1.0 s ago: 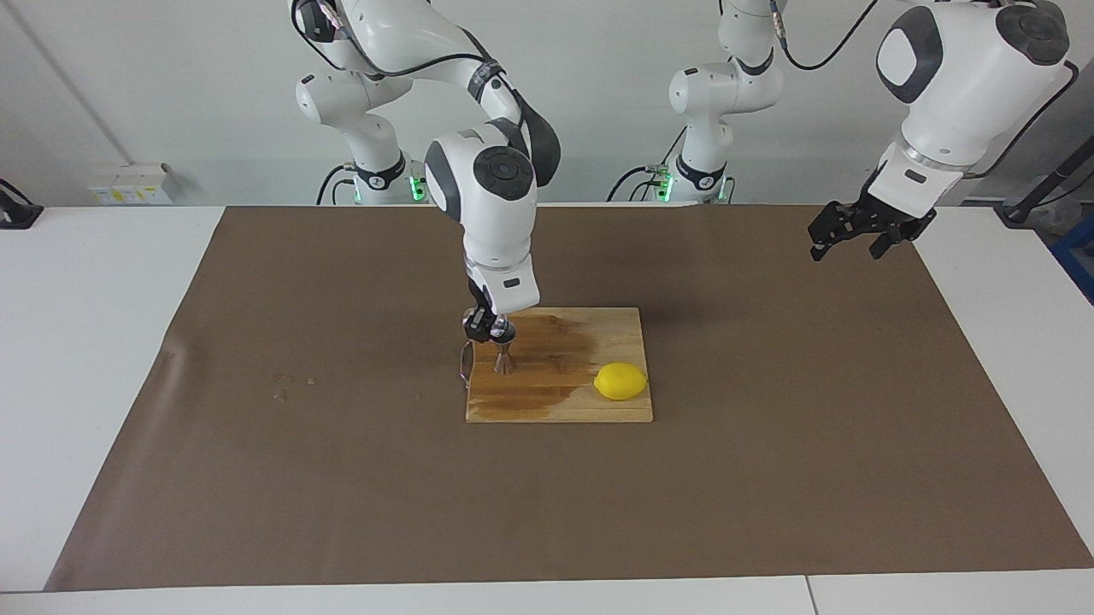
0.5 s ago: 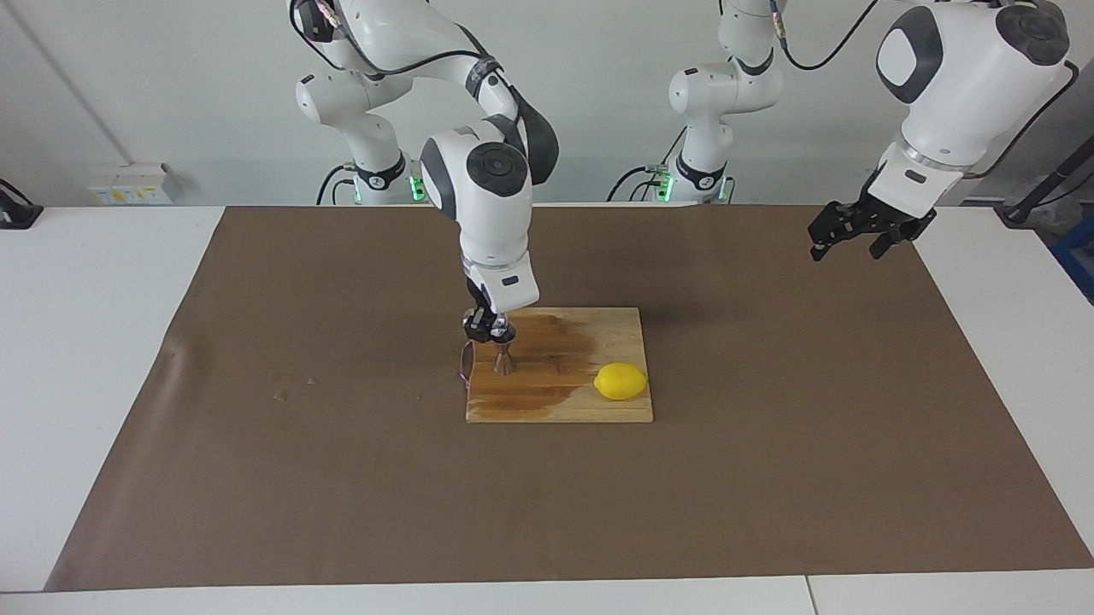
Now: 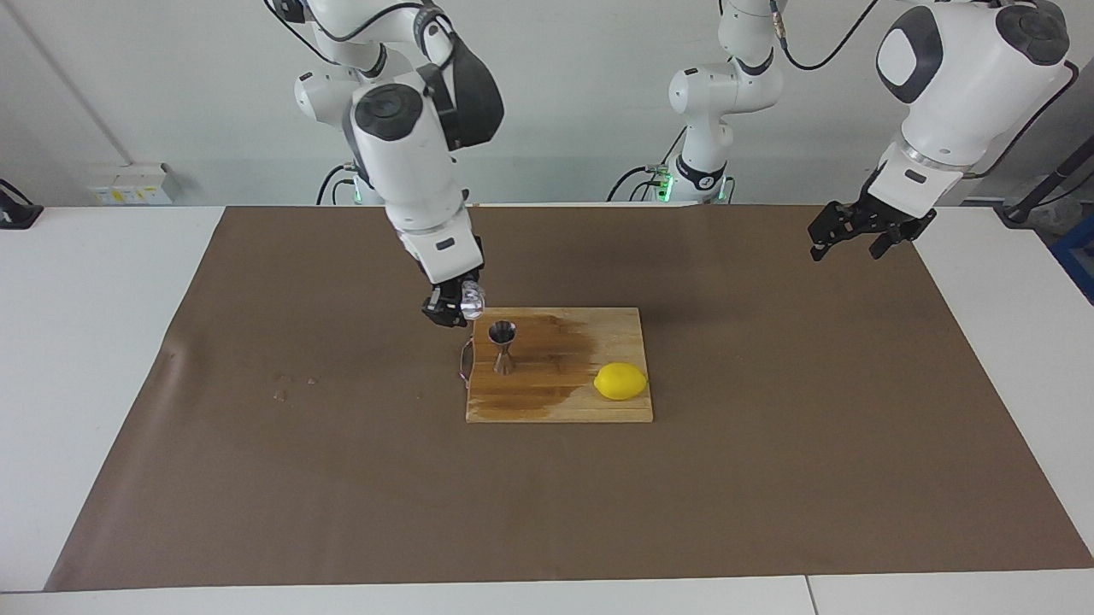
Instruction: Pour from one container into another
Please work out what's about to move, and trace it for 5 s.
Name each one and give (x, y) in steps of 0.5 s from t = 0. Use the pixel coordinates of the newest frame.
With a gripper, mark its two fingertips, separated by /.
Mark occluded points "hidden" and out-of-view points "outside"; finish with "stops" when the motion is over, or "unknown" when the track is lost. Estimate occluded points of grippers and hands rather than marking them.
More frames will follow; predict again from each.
small clear glass: (472, 301) (442, 299) (342, 340) (284, 365) stops
robot's right gripper: (422, 325)/(434, 300) (310, 358)/(323, 332) (264, 373)/(276, 349) (289, 383)/(298, 360) (297, 375)/(304, 353) (296, 374)/(304, 352) (291, 380)/(302, 348) (284, 378)/(301, 333) (283, 352)/(311, 303) (262, 353)/(313, 320) (257, 341)/(319, 333)

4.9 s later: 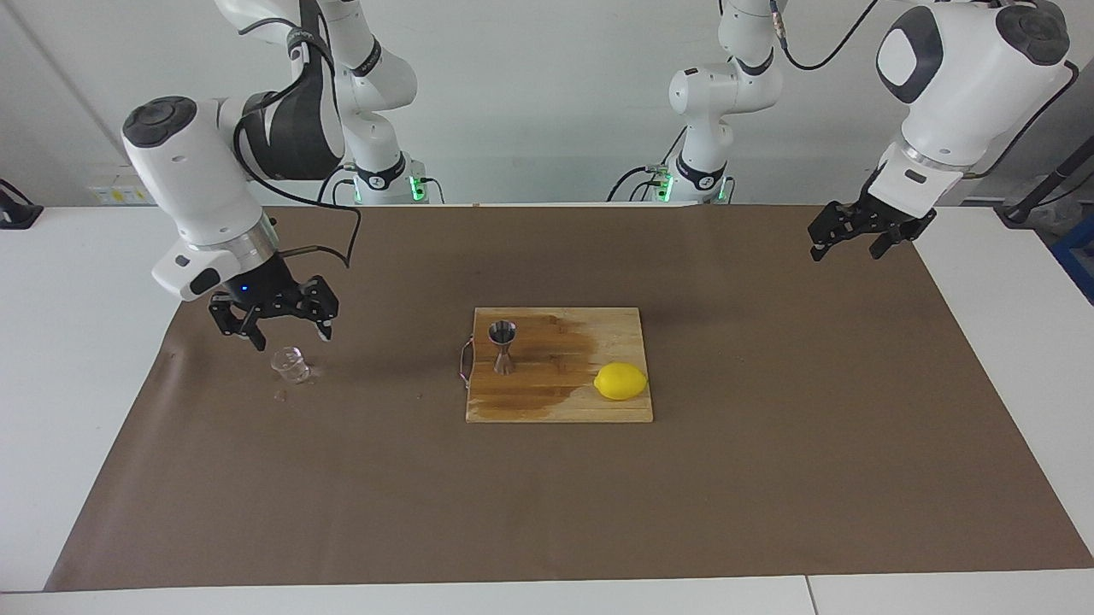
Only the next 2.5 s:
robot's right gripper: (265, 346)/(326, 336) (214, 284)/(276, 285) (189, 236)/(253, 239) (218, 237)/(282, 239) (210, 228)/(272, 231) (207, 227)/(269, 230)

